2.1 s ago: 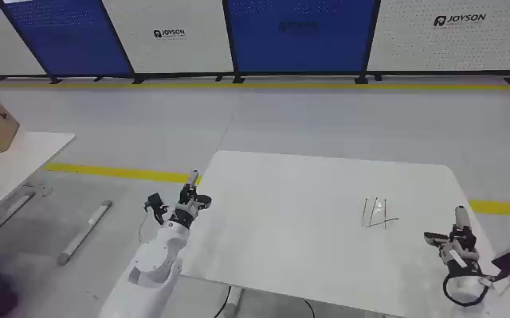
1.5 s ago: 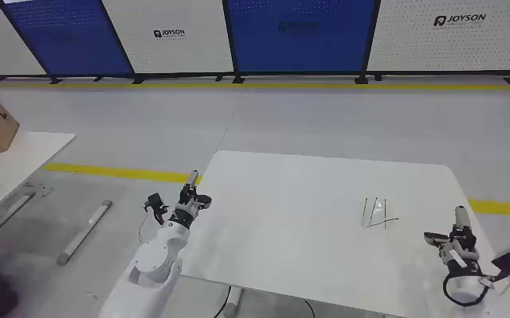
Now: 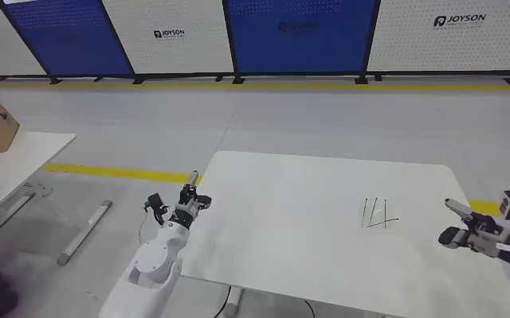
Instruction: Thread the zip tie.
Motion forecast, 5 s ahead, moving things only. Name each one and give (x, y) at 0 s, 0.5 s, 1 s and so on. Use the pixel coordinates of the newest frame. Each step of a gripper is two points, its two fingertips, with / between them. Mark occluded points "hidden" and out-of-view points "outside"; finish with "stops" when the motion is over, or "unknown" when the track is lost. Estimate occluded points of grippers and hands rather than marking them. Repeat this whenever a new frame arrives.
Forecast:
robot's right gripper: (447, 200)/(440, 235) (424, 177)/(426, 213) (424, 176)/(426, 213) (424, 189)/(431, 226) (418, 190)/(430, 226) (406, 195)/(416, 220) (403, 197)/(414, 221) (398, 212)/(408, 230) (400, 206)/(411, 226) (395, 206)/(408, 227) (392, 210)/(401, 225)

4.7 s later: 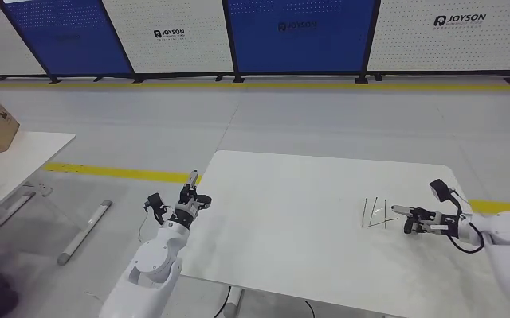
black zip tie: (382, 223) (382, 223) (382, 223) (383, 223) (384, 223) (385, 223) (374, 215) (360, 210) (345, 205) (331, 197) (320, 193)
robot's left gripper: (205, 196)/(195, 169) (205, 196)/(195, 169) (205, 196)/(195, 169) (205, 196)/(195, 169) (205, 196)/(195, 169) (205, 196)/(195, 169) (205, 196)/(195, 169) (228, 190)/(216, 161) (238, 193)/(232, 164) (253, 199)/(251, 169) (265, 204)/(269, 178)
robot's right gripper: (393, 207)/(405, 227) (392, 210)/(401, 225) (392, 213)/(397, 223) (393, 215)/(396, 221) (397, 218)/(397, 219) (395, 220)/(395, 221) (391, 221)/(391, 221) (370, 211)/(370, 211) (365, 203)/(365, 203) (351, 200)/(351, 200) (329, 195)/(329, 195)

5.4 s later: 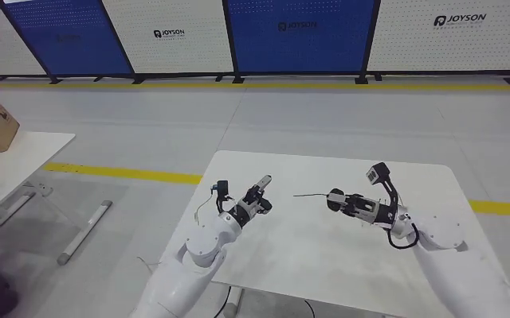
black zip tie: (312, 195) (306, 192) (301, 190) (296, 188) (296, 188) stops
robot's left gripper: (267, 201)/(270, 174) (277, 195)/(279, 165) (287, 202)/(284, 170) (293, 203)/(290, 173) (293, 198)/(289, 169) (297, 192)/(295, 175) (297, 184)/(297, 182) (299, 184)/(299, 184) (298, 196)/(297, 177) (297, 185)/(297, 182) (297, 184)/(297, 183)
robot's right gripper: (326, 196)/(325, 196) (314, 198)/(314, 198) (313, 191)/(313, 191) (307, 192)/(307, 192) stops

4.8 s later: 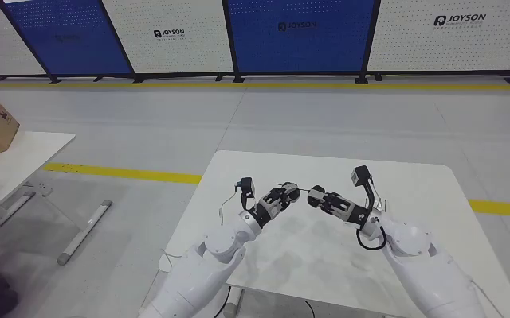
black zip tie: (293, 188) (290, 189) (286, 190) (280, 189) (269, 185) (271, 189) (271, 190) (275, 195) (271, 194) (262, 183) (264, 186)
robot's left gripper: (297, 183)/(297, 183) (294, 184)/(294, 184) (291, 187)/(291, 187) (278, 181)/(278, 181) (273, 180)/(273, 180) (275, 182)/(275, 181) (274, 184)/(273, 183) (280, 191)/(280, 191) (279, 194)/(278, 194) (260, 174)/(260, 174) (262, 175)/(262, 175)
robot's right gripper: (307, 192)/(307, 192) (313, 188)/(311, 199) (324, 184)/(320, 202) stops

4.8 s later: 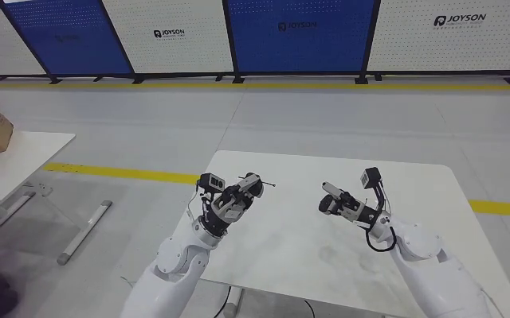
black zip tie: (257, 180) (274, 195) (284, 204) stops
robot's left gripper: (259, 174)/(259, 174) (278, 189)/(278, 189) (288, 200)/(288, 200) (281, 190)/(281, 190) (290, 200)/(290, 200) stops
robot's right gripper: (324, 184)/(320, 202) (324, 184)/(320, 202) (324, 184)/(320, 202) (324, 184)/(320, 202) (324, 184)/(320, 202) (324, 184)/(320, 202) (328, 192)/(334, 207) (334, 197)/(351, 215) (363, 198)/(403, 206) (364, 196)/(403, 208) (361, 188)/(402, 202)

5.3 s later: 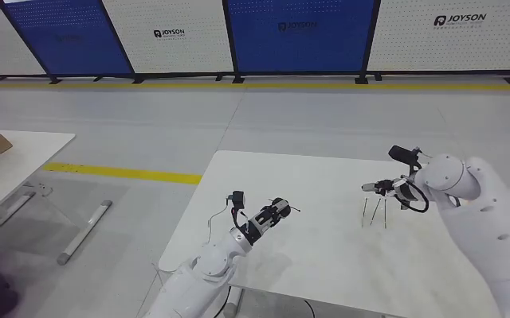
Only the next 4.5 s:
robot's right gripper: (361, 188)/(402, 203) (355, 195)/(393, 201) (355, 197)/(393, 201) (356, 204)/(394, 205) (358, 203)/(395, 206) (365, 206)/(388, 210) (365, 207)/(384, 212) stops

